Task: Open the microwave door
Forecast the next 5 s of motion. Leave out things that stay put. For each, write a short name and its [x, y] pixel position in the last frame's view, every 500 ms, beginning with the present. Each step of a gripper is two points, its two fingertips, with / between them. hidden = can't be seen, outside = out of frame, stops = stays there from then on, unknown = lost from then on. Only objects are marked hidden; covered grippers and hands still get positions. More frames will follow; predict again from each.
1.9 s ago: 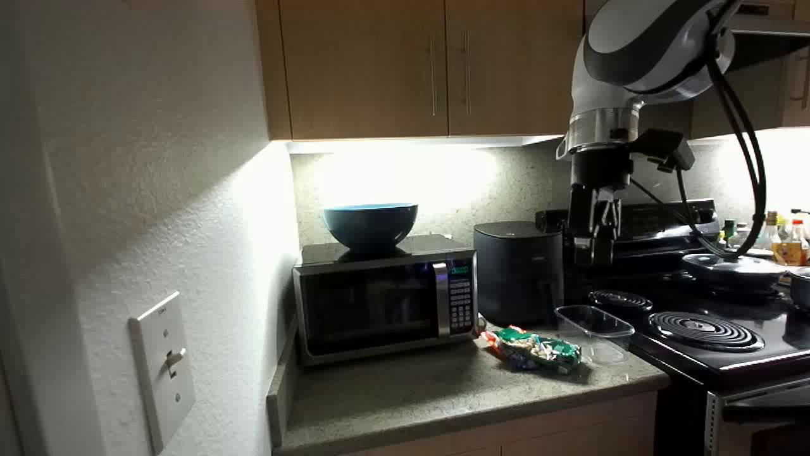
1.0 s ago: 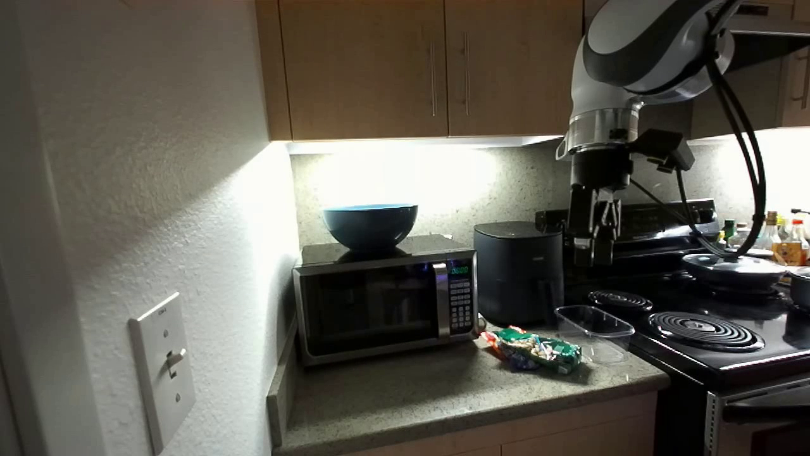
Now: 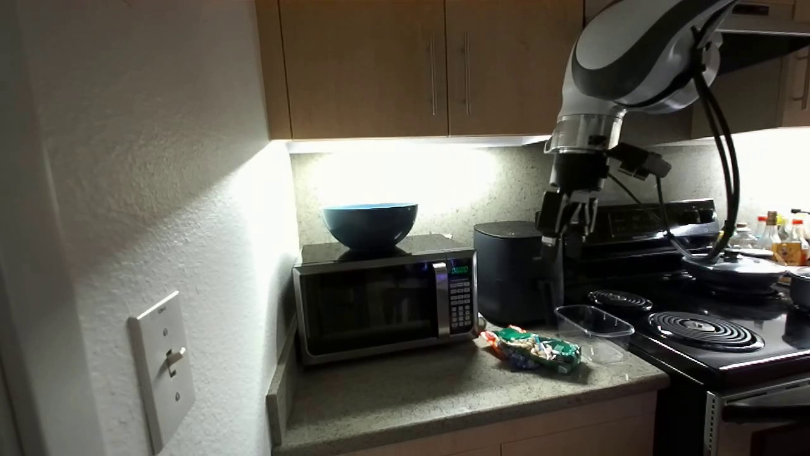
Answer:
gripper: [575, 258]/[551, 262] [541, 265]/[512, 272] [521, 281]/[492, 288] [496, 295]/[468, 303] [478, 282]/[450, 291] [461, 272]/[433, 280] [460, 272]/[432, 280] [456, 266]/[429, 275] [443, 277]/[424, 283] [438, 282]/[431, 284] [438, 292]/[435, 293]

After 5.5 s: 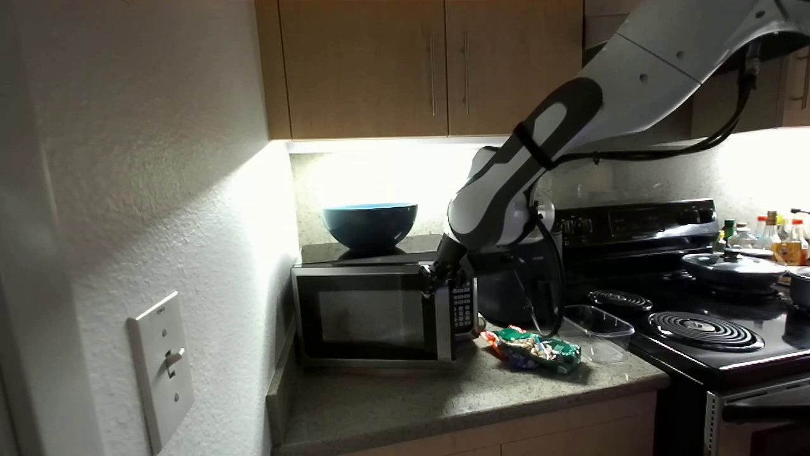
gripper: [442, 300]/[427, 303] [444, 301]/[416, 310] [445, 283]/[417, 294] [434, 213]/[405, 220] [459, 179]/[430, 182] [454, 227]/[424, 230] [480, 234]/[452, 238] [475, 257]/[445, 259] [466, 260]/[435, 260] [464, 247]/[435, 249] [469, 264]/[441, 268]

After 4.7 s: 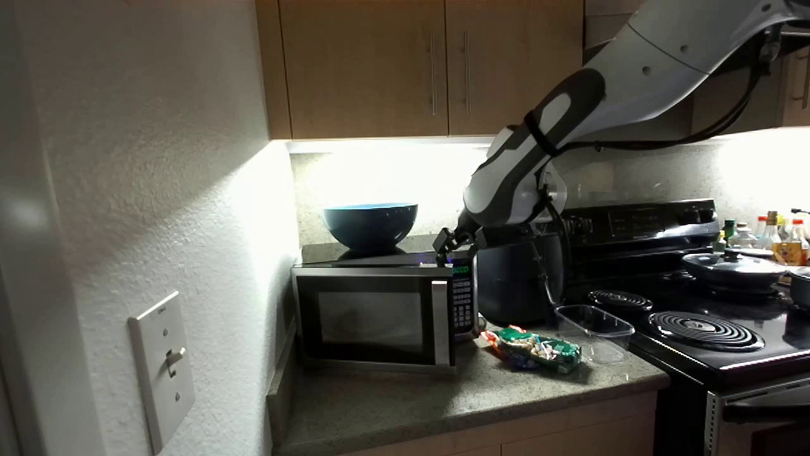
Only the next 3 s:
microwave door: [375, 318] [369, 324] [363, 331] [352, 337] [348, 339] [346, 340] [330, 347]
gripper: [470, 258]/[442, 262] [460, 265]/[431, 269] [435, 273]/[405, 278] [424, 283]/[394, 290] [423, 281]/[394, 289] [421, 290]/[393, 301] [413, 305]/[385, 320]

